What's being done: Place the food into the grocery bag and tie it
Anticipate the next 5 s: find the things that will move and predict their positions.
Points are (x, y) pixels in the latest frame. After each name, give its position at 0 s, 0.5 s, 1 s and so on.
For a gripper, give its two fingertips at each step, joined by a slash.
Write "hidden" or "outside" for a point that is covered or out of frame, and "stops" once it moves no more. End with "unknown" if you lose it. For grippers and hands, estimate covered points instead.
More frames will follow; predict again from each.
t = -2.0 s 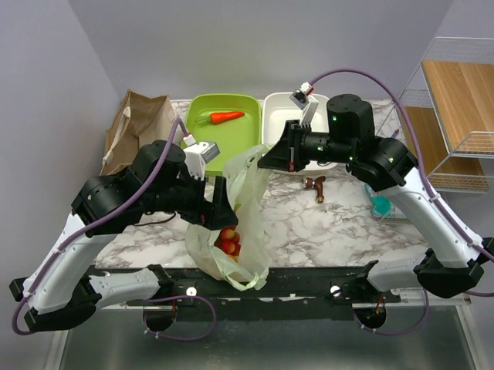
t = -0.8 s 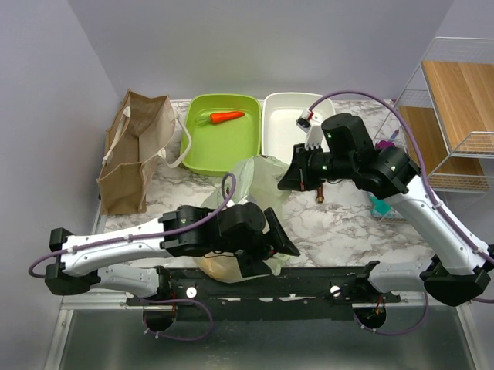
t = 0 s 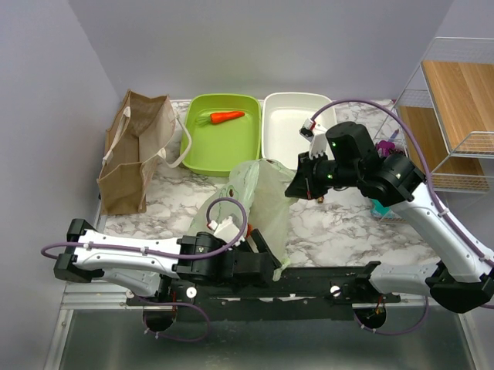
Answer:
light green plastic bag: (242, 222) (242, 222) (243, 221) (244, 218) (245, 213) (242, 211) (241, 202) (243, 193) (245, 195) stops
green cabbage: hidden hidden hidden (238, 204) (247, 208) (252, 214) (254, 208) (257, 205) stops
red fruit cluster: (247, 231) (247, 231) (246, 230) hidden hidden hidden hidden (244, 209) (243, 211) stops
robot's left gripper: (255, 278)/(278, 264) (255, 267)/(276, 252) (258, 252)/(268, 242) (257, 231)/(257, 231) (227, 201)/(227, 201) (231, 188)/(231, 188) (235, 174)/(235, 174) (233, 162)/(253, 155) (207, 183)/(231, 178) (197, 198)/(217, 198) (205, 185)/(225, 187)
robot's right gripper: (287, 193)/(287, 192) (286, 194)/(287, 194) (285, 194)/(286, 194) (290, 187)/(291, 187) (307, 177)/(308, 176) (294, 192)/(300, 189) (277, 178)/(284, 176) (268, 187)/(268, 187) (263, 199)/(263, 199) (259, 196)/(260, 196) (253, 179)/(253, 179)

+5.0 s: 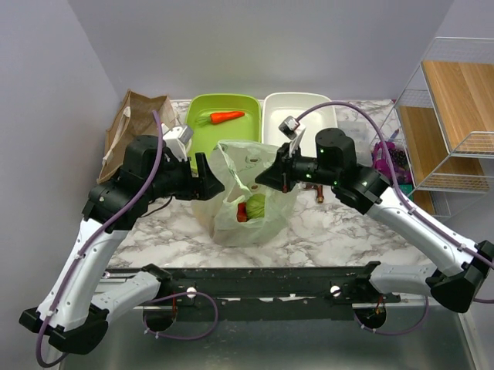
light green plastic bag: (245, 196) (240, 199) (234, 197) (232, 203) (232, 209) (235, 212) (238, 214) (240, 217) stops
red fruit cluster: (242, 213) (239, 214) hidden (235, 220) (238, 222) (241, 222) (243, 224) (245, 229) hidden hidden hidden
robot's left gripper: (203, 185)/(223, 187) (215, 188)/(234, 192) (210, 171)/(231, 176) (211, 191)/(225, 195) (218, 204)/(225, 208) (227, 223)/(234, 232) (238, 216)/(245, 228) (244, 213)/(249, 228) (249, 214)/(255, 231) (252, 210)/(261, 231) (263, 216)/(263, 216)
robot's right gripper: (256, 179)/(256, 179) (230, 195)/(230, 195) (221, 182)/(221, 182) (230, 203)/(230, 203) (236, 219)/(236, 218) (235, 223)/(235, 223) (248, 232)/(248, 231) (248, 239)/(247, 239) (249, 244)/(249, 243) (249, 246)/(248, 245) (246, 241)/(246, 241)

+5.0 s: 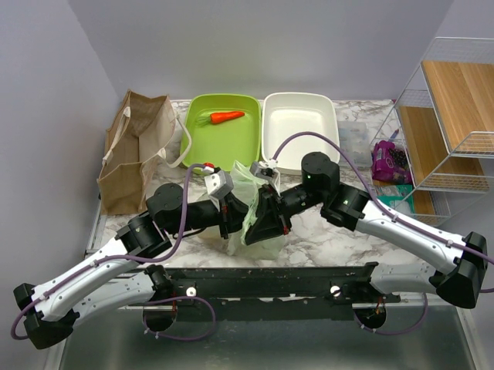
robot's left gripper: (263, 216)/(263, 216) (257, 218)/(257, 218) (257, 221)/(257, 221) (255, 221)/(255, 221) (250, 216)/(255, 225) (242, 217)/(249, 230) (250, 216)/(258, 232) (244, 216)/(251, 232) (249, 211)/(257, 226) (244, 203)/(254, 222) (242, 200)/(251, 216)
robot's right gripper: (246, 241)/(245, 241) (259, 240)/(254, 218) (265, 227)/(267, 208) (262, 234)/(262, 215) (256, 231)/(254, 216) (257, 222)/(257, 220) (258, 223)/(258, 222) (260, 221)/(260, 220) (261, 212)/(262, 211) (259, 213)/(259, 212) (274, 189)/(274, 189)

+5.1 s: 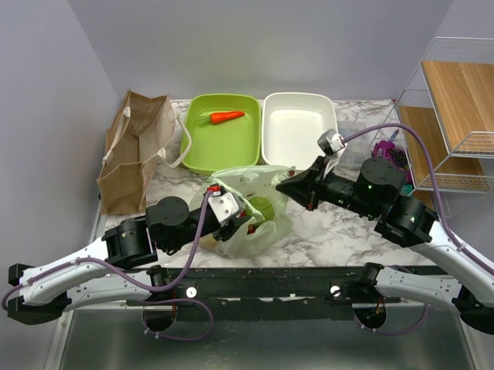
robot's left gripper: (242, 199)/(251, 215) (238, 196)/(246, 209) (239, 194)/(247, 207) (237, 190)/(250, 209) (238, 190)/(252, 211) (243, 194)/(255, 211) (255, 204)/(255, 204) (255, 204)/(255, 204) (261, 208)/(261, 208) (257, 204)/(261, 209) (241, 202)/(252, 213)
robot's right gripper: (277, 185)/(277, 184) (252, 196)/(252, 195) (245, 212)/(245, 211) (247, 215)/(247, 214) (249, 215)/(249, 214) (248, 215)/(249, 214) (245, 215)/(246, 214) (249, 217)/(252, 212) (260, 208)/(270, 192) (263, 208)/(270, 198) (264, 211)/(271, 202)

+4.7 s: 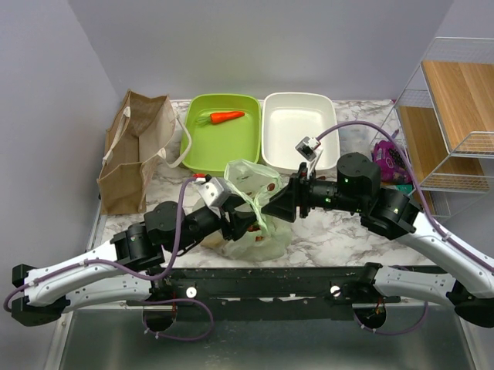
robot's left gripper: (250, 200)/(260, 213) (240, 210)/(249, 222) (244, 215)/(251, 230) (243, 207)/(252, 225) (245, 206)/(252, 223) (249, 205)/(256, 220) (252, 211)/(256, 220) (247, 215)/(252, 228) (239, 216)/(245, 229) (238, 223)/(242, 233) (246, 221)/(249, 232)
robot's right gripper: (262, 208)/(269, 200) (262, 215)/(269, 206) (256, 217)/(262, 209) (254, 215)/(261, 207) (254, 215)/(260, 207) (251, 217)/(258, 209) stops

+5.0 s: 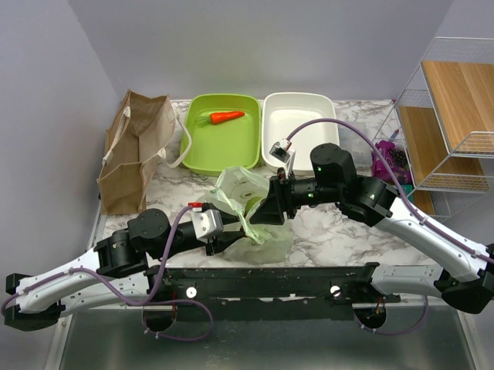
light green plastic bag: (247, 217) (246, 217) (245, 217) (245, 217) (245, 216) (245, 215) (245, 214) (243, 212) (240, 210) (237, 209) (236, 207)
red fruit cluster: (249, 233) (249, 233) (251, 233) (253, 233) (255, 233) (255, 234) (254, 235) (252, 234) hidden hidden (249, 222)
robot's left gripper: (246, 221)/(249, 232) (251, 217)/(256, 234) (251, 214)/(257, 230) (257, 221)/(257, 221) (260, 223)/(260, 223) (263, 220)/(263, 220) (262, 221)/(262, 221) (261, 220)/(261, 220) (262, 213)/(262, 213) (264, 205)/(264, 205) (257, 199)/(257, 199)
robot's right gripper: (250, 220)/(256, 212) (250, 220)/(255, 212) (250, 220)/(255, 212) (250, 220)/(255, 212) (266, 211)/(272, 203) (269, 227)/(273, 223) (259, 240)/(261, 234) (256, 242)/(257, 229) (251, 236)/(251, 218) (246, 222)/(247, 206) (243, 209)/(244, 207)

